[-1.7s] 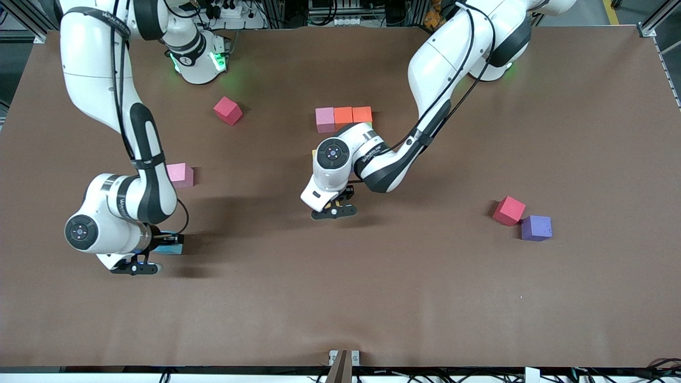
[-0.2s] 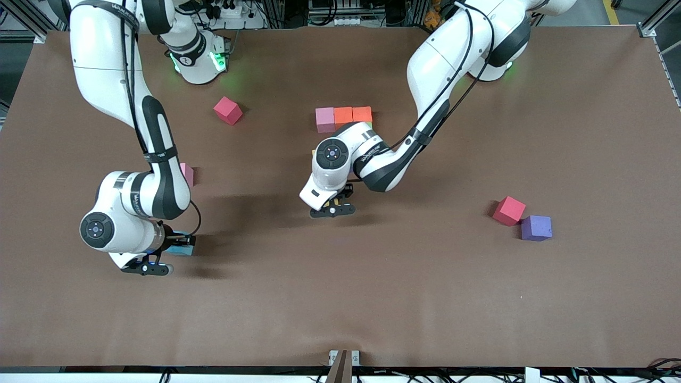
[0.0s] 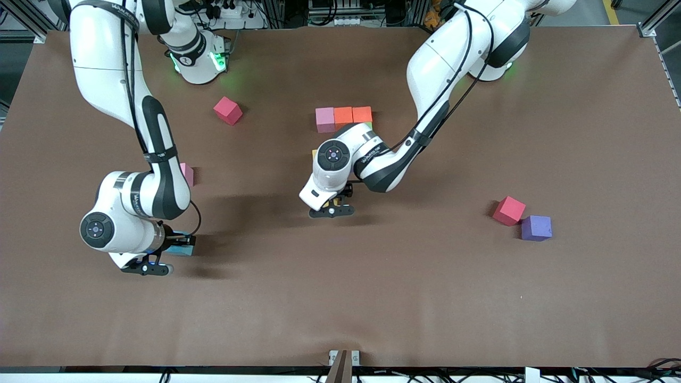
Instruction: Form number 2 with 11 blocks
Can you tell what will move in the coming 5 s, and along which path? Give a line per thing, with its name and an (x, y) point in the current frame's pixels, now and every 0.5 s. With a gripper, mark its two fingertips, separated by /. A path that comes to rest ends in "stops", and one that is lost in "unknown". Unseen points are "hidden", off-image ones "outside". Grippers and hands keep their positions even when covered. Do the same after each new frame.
teal block: (181, 244) (191, 241) (204, 238) (266, 219) (316, 195) (345, 193) (354, 197) (349, 199) (345, 201) stops
robot's left gripper: (314, 200)/(338, 198) (310, 203)/(338, 201) (325, 216)/(356, 211) (417, 219)/(452, 213) (470, 212)/(505, 212) (500, 208)/(533, 214) (502, 210)/(534, 219) (497, 212)/(527, 221) (501, 211)/(530, 221) (496, 208)/(525, 220) (495, 208)/(523, 220)
robot's right gripper: (174, 240)/(191, 241) (175, 240)/(192, 242) (196, 234)/(213, 237) (260, 211)/(277, 216) (309, 184)/(324, 192) (344, 181)/(355, 193) (355, 185)/(362, 200) (352, 188)/(357, 203) (348, 192)/(353, 207) stops

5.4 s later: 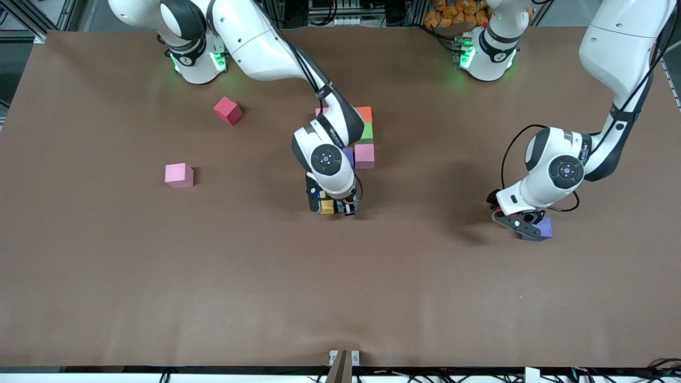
red block: (509, 211) (509, 211) (509, 211) (507, 217) (503, 227) (474, 225) (442, 222) (414, 217) (399, 214) (388, 213) (379, 213)
robot's left gripper: (494, 208)/(521, 220) (498, 207)/(524, 220) (500, 210)/(520, 220) (500, 216)/(517, 224) (497, 226)/(516, 232) (469, 228)/(488, 229) (437, 227)/(454, 221) (410, 223)/(424, 213) (395, 221)/(404, 207) (386, 222)/(391, 206) (378, 222)/(379, 205)
robot's right gripper: (348, 192)/(351, 208) (347, 194)/(350, 209) (344, 191)/(349, 213) (345, 189)/(351, 214) (343, 188)/(350, 213) (338, 192)/(344, 218) (326, 194)/(337, 220) (281, 199)/(302, 220) (244, 205)/(271, 220) (225, 209)/(254, 220) (211, 207)/(242, 212)

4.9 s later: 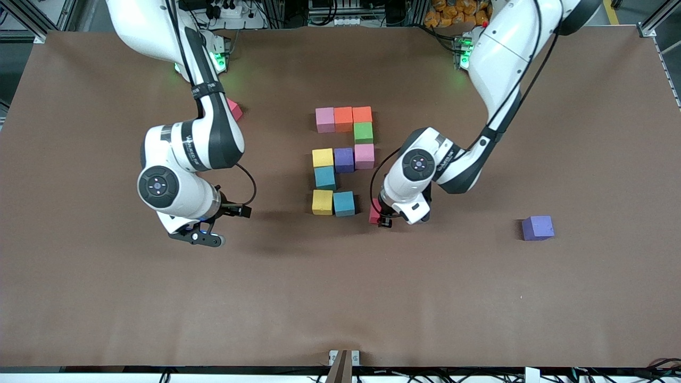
red block: (381, 213) (372, 214) (370, 211) (367, 209) stops
robot's left gripper: (380, 221)/(382, 204) (374, 222)/(371, 205) (371, 221)/(369, 204) (366, 217)/(365, 200) (365, 215)/(363, 199) (363, 213)/(363, 191) (365, 215)/(367, 189) (372, 223)/(376, 196) (391, 226)/(401, 198) (439, 218)/(463, 196) (483, 211)/(515, 194)
robot's right gripper: (214, 207)/(244, 213) (209, 206)/(241, 207) (208, 204)/(240, 204) (181, 203)/(214, 200) (165, 184)/(201, 179) (147, 176)/(184, 169) (125, 165)/(164, 157) (84, 154)/(125, 147) (60, 139)/(102, 138) (76, 156)/(118, 153) (56, 154)/(99, 154)

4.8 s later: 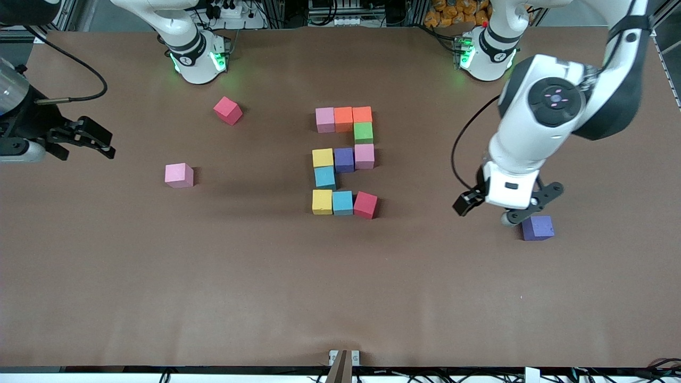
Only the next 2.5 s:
robot's left gripper: (463, 213)/(493, 194) (507, 204)/(542, 190) (546, 192)/(585, 181) (565, 171)/(607, 163) (576, 144)/(622, 141) (576, 143)/(622, 140)
robot's right gripper: (70, 157)/(113, 156) (45, 148)/(87, 148) stops

